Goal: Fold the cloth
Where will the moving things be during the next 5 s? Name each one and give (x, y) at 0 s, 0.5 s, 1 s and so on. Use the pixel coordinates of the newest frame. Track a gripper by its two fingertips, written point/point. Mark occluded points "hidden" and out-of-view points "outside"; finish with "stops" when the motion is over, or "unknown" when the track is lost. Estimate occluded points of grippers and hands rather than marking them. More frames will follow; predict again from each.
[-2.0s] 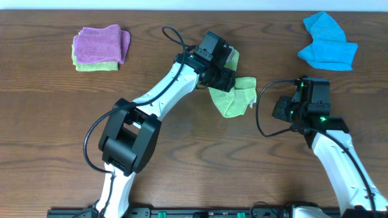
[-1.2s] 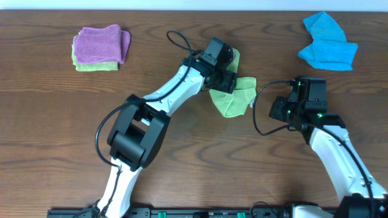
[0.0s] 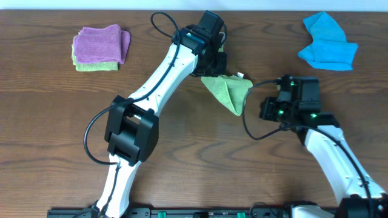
green cloth with white tag: (223, 80) (223, 80) (221, 79) (219, 78) (218, 77) (213, 80) stops
robot's left gripper: (220, 72)/(220, 72) (219, 74)/(219, 74) (219, 72)/(220, 72) (220, 59)/(221, 59) (215, 53)/(216, 53) (207, 55)/(226, 57) (194, 60)/(221, 63) (187, 66)/(205, 67) (200, 84)/(200, 84) (206, 100)/(206, 100) (213, 110)/(214, 110)
robot's right gripper: (260, 105)/(260, 105) (237, 105)/(237, 105) (229, 105)/(229, 105) (224, 107)/(224, 107) (223, 98)/(223, 98) (223, 84)/(223, 84) (224, 87)/(224, 87) (228, 90)/(228, 90) (235, 87)/(235, 87) (238, 83)/(238, 83) (247, 84)/(247, 84)

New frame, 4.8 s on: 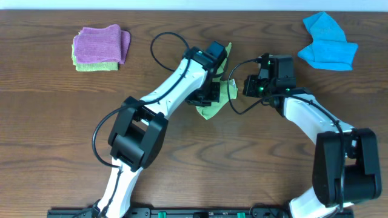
green cloth with white tag: (213, 82) (213, 82) (214, 82) (214, 83) (214, 83) (214, 83) (214, 83) (214, 83) (214, 84) (207, 97) (204, 103)
robot's left gripper: (207, 106)/(208, 106) (211, 115)/(212, 115) (212, 99)/(213, 99) (204, 94)/(205, 94) (222, 87)/(223, 87) (212, 111)/(212, 112) (212, 111)/(212, 111) (205, 114)/(205, 114) (200, 116)/(200, 116) (190, 130)/(191, 131) (196, 144)/(196, 144)
robot's right gripper: (245, 82)/(245, 82) (247, 85)/(247, 85) (254, 88)/(254, 88) (254, 88)/(254, 88) (254, 96)/(254, 96) (254, 92)/(254, 92) (254, 89)/(254, 89) (250, 90)/(250, 90) (247, 94)/(247, 94) (248, 93)/(248, 93) (235, 95)/(235, 95)

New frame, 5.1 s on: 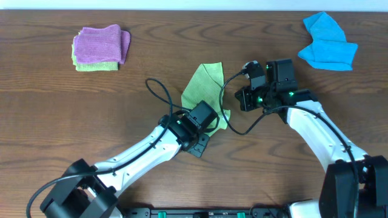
green cloth with white tag: (204, 104) (204, 105) (204, 105) (204, 105) (204, 105) (204, 105) (208, 103) (215, 98) (219, 96) stops
robot's left gripper: (195, 142)/(195, 143) (196, 134)/(197, 134) (196, 133)/(196, 133) (196, 133)/(197, 133) (196, 132)/(197, 133) (197, 132)/(198, 132) (197, 131)/(198, 132) (202, 128)/(202, 128) (215, 128)/(216, 128) (208, 115)/(208, 116) (201, 112)/(214, 119)
robot's right gripper: (235, 95)/(235, 95) (231, 83)/(231, 83) (221, 69)/(221, 69) (215, 73)/(215, 73) (213, 75)/(213, 75) (213, 73)/(213, 73) (214, 76)/(214, 76) (234, 75)/(234, 75) (243, 74)/(243, 74) stops

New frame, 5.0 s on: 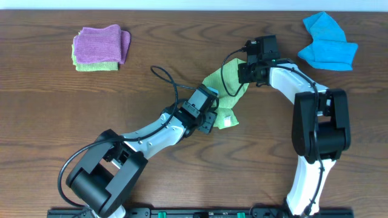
green cloth with white tag: (220, 96) (220, 96) (220, 96) (220, 96) (220, 96) (220, 96) (220, 96) (219, 96) (207, 99) stops
robot's left gripper: (201, 112)/(214, 119) (198, 110)/(210, 115) (202, 99)/(215, 107) (198, 100)/(208, 110) (206, 107)/(216, 118) (202, 111)/(210, 120) (205, 110)/(205, 110) (195, 92)/(195, 93) (169, 86)/(170, 86) (157, 80)/(165, 81) (151, 80)/(177, 85)

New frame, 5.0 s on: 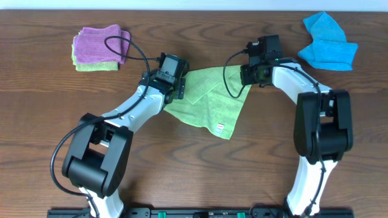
green cloth with white tag: (210, 99) (213, 99) (213, 99) (213, 99) (213, 99) (213, 99) (213, 99) (213, 99) (217, 101) (222, 104) (222, 105)
robot's left gripper: (151, 80)/(177, 85) (169, 76)/(195, 81) (187, 94)/(188, 94) (182, 96)/(183, 96) (169, 130)/(169, 130) (171, 131)/(172, 131) (171, 130)/(172, 130) (171, 130)/(172, 130) (171, 130)/(172, 130) (172, 129)/(173, 129) (181, 119)/(182, 119)
robot's right gripper: (245, 76)/(245, 76) (254, 72)/(254, 72) (267, 61)/(267, 61) (277, 79)/(277, 79) (273, 132)/(273, 132) (233, 135)/(233, 135) (222, 133)/(222, 133) (222, 134)/(222, 134) (242, 133)/(242, 133) (260, 132)/(260, 132) (259, 132)/(259, 132)

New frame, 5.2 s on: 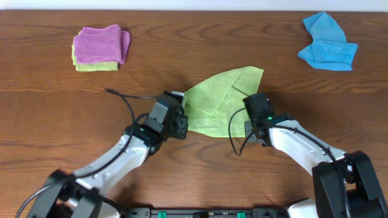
robot's left gripper: (185, 120)/(186, 120) (195, 115)/(206, 117) (195, 116)/(206, 112) (193, 115)/(203, 110) (194, 109)/(203, 104) (202, 107)/(210, 103) (201, 119)/(209, 115) (199, 107)/(206, 104) (189, 107)/(197, 104) (184, 106)/(193, 104) (189, 108)/(198, 105)

